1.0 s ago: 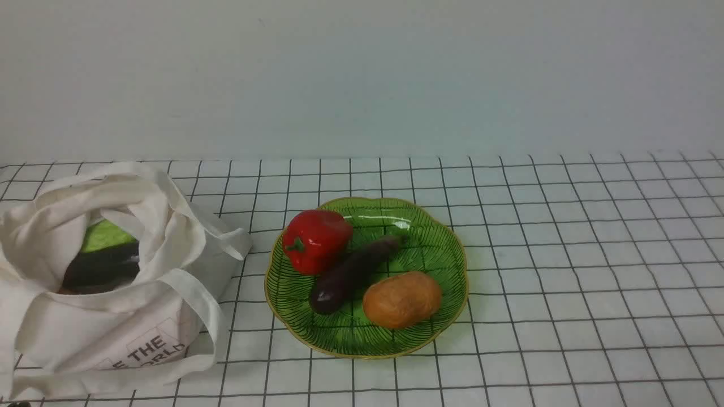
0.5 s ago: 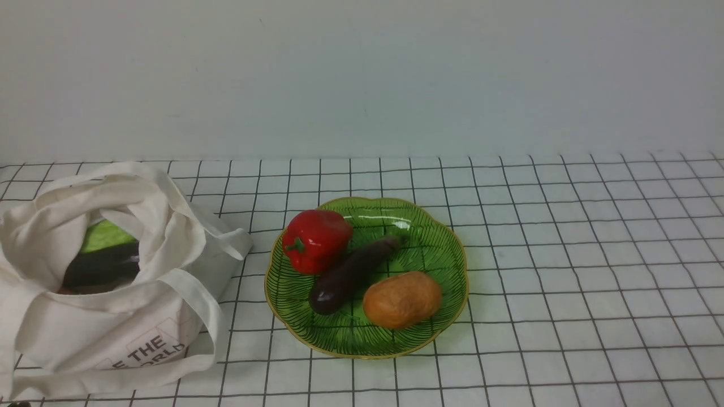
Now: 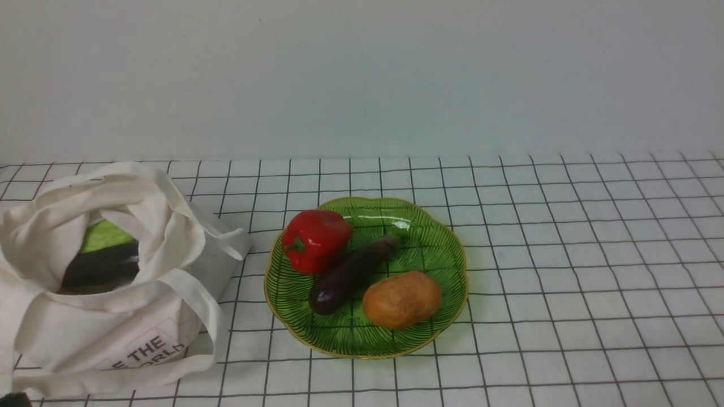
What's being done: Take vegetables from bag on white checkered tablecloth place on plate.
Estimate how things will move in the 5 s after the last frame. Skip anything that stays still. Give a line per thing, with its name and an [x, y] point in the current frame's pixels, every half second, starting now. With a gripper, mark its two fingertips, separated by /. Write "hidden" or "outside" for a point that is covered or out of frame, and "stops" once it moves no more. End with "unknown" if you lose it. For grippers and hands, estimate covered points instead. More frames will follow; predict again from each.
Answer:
long dark purple eggplant: [100, 269] [100, 269] [100, 269] [100, 269] [100, 269] [100, 269] [99, 269] [98, 270] [100, 248] [69, 202] [242, 144]
robot's left gripper: outside outside outside [66, 286]/[66, 286] [114, 238]/[117, 240] [98, 242]/[127, 266] [100, 249]/[120, 284] [113, 250]/[126, 275] [87, 240]/[117, 253] [55, 187]/[92, 197] [222, 114]/[252, 115]

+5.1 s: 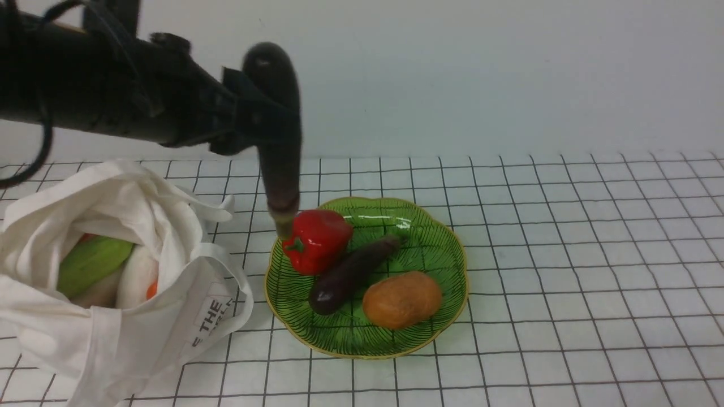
long dark purple eggplant: [277, 132] [368, 230] [352, 259] [380, 280] [378, 287] stops
robot's left gripper: [265, 121]/[293, 127] [366, 213]/[388, 229] [348, 246]/[369, 263] [333, 239]/[375, 269] [195, 105]/[197, 106] outside outside outside outside stops

